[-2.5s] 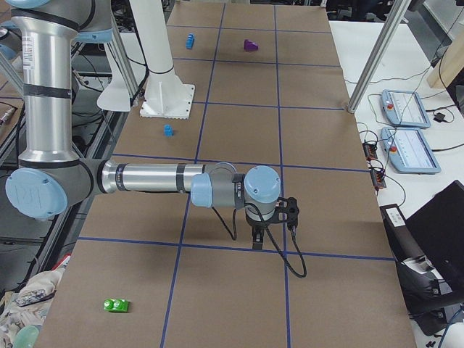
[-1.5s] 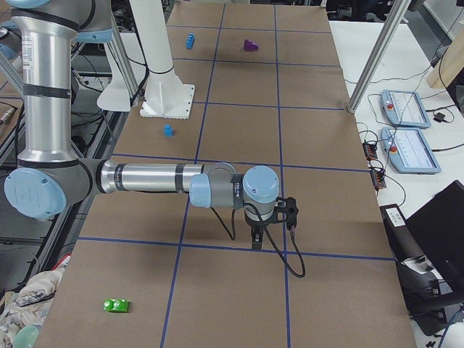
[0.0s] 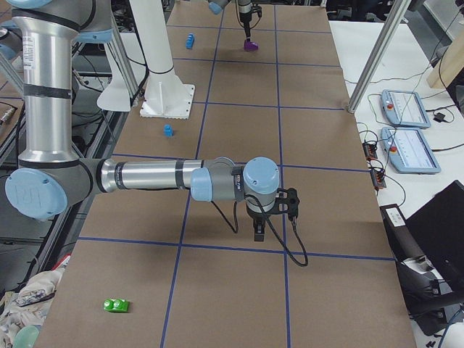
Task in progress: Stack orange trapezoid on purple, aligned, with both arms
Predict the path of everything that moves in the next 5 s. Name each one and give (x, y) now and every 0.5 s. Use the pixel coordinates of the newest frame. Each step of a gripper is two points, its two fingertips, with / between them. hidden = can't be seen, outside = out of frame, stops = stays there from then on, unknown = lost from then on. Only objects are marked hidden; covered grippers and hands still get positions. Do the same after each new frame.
purple trapezoid block: (251, 46) (251, 46) (251, 46) (251, 46) (258, 60) (266, 76) (269, 96) (268, 100) (266, 103) stops
robot's left gripper: (246, 36)/(248, 43) (247, 43)/(248, 51) (247, 46)/(247, 51) (247, 47)/(247, 50) (255, 57)/(255, 60) (263, 79)/(261, 83) (267, 97)/(265, 101) (264, 102)/(263, 106) (263, 104)/(261, 107) (262, 103)/(259, 109) (268, 94)/(264, 103)
robot's right gripper: (259, 209)/(259, 235) (259, 207)/(259, 233) (260, 205)/(260, 231) (260, 204)/(260, 230) (260, 203)/(261, 229) (260, 201)/(260, 227) (260, 200)/(259, 226) stops

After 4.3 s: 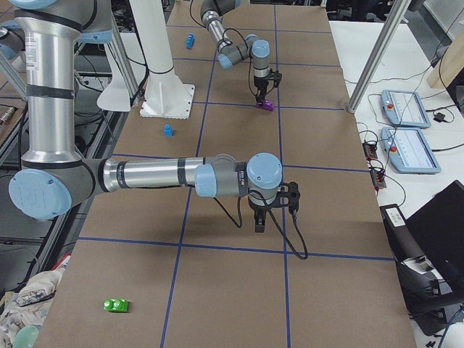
orange trapezoid block: hidden hidden (247, 192) (247, 192) (247, 192) (247, 192) (247, 192) (247, 192) (250, 183) (259, 151) (265, 124)
robot's left gripper: (262, 104)/(260, 108) (265, 99)/(260, 108) (270, 84)/(266, 94) (269, 65)/(265, 74) (268, 56)/(264, 65) (268, 55)/(264, 64) (267, 56)/(264, 65) (267, 57)/(263, 65) (266, 57)/(263, 66) (267, 51)/(263, 60) (268, 33)/(264, 41)
robot's right gripper: (260, 200)/(259, 226) (260, 200)/(260, 225) (261, 192)/(262, 215) (254, 177)/(254, 198) (245, 175)/(246, 193) (243, 179)/(245, 196) (245, 181)/(247, 198) (245, 185)/(246, 198) (244, 189)/(244, 195) (252, 157)/(252, 163) (263, 117)/(263, 123)

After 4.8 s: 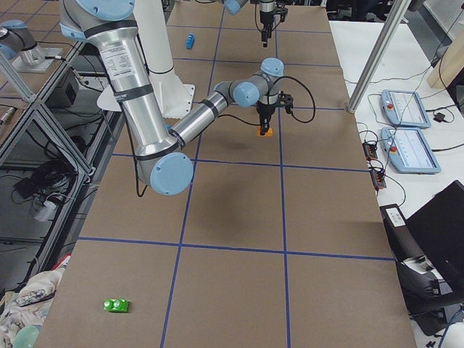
orange trapezoid block: (265, 131) (265, 111) (265, 92) (265, 94) (264, 96) stops
robot's left gripper: (268, 41)/(264, 49) (268, 18)/(263, 26) (267, 10)/(262, 18) (266, 9)/(261, 17) (266, 9)/(261, 17) (265, 8)/(260, 16) (265, 7)/(260, 15) (265, 7)/(260, 15) (265, 5)/(261, 13) outside/(262, 3) outside
robot's right gripper: (261, 130)/(262, 135) (263, 99)/(262, 104) (264, 91)/(262, 95) (263, 93)/(261, 97) (262, 96)/(260, 99) (262, 98)/(260, 101) (263, 99)/(261, 103) (263, 96)/(260, 103) (265, 82)/(261, 94) (270, 88)/(268, 101) (281, 135)/(284, 152)

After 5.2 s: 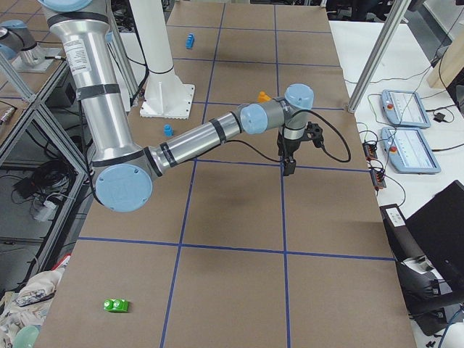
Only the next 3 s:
robot's right gripper: (281, 157)/(285, 176) (275, 194)/(279, 217) (264, 208)/(266, 234) (259, 213)/(260, 239) (256, 218)/(256, 244) (256, 226)/(257, 252) (256, 230)/(257, 256)

